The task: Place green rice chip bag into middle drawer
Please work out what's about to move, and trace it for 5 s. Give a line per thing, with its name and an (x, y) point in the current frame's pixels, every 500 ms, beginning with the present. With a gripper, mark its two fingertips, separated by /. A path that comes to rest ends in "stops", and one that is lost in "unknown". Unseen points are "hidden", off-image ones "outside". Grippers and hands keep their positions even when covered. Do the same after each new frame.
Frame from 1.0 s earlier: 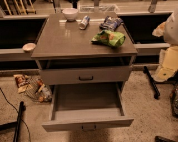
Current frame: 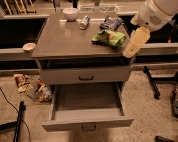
green rice chip bag: (110, 39) (110, 39) (110, 39) (110, 39) (110, 39) (110, 38) (111, 38) (113, 40) (116, 43) (115, 48) (114, 58)
robot gripper: (127, 56)/(125, 51) (106, 45)/(105, 40) (98, 42)/(97, 37) (98, 42)/(98, 36) (100, 41)/(99, 34) (102, 43)/(102, 36) (105, 42)/(105, 39) (109, 42)/(108, 39) (112, 44)/(111, 41) (111, 50)/(110, 47) (111, 60)/(110, 56)

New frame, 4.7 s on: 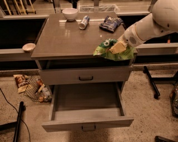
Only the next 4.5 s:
green rice chip bag: (115, 50) (114, 61) (114, 72) (113, 83) (109, 93) (104, 100) (99, 103) (95, 104) (91, 105) (88, 106)
robot gripper: (111, 52)/(110, 49) (111, 63)/(110, 60) (112, 74)/(111, 71) (111, 85)/(110, 81) (107, 94)/(106, 91) (102, 102)/(102, 99) (97, 104)/(97, 102) (93, 105)/(93, 102) (89, 105)/(89, 103) (86, 106)/(86, 104)

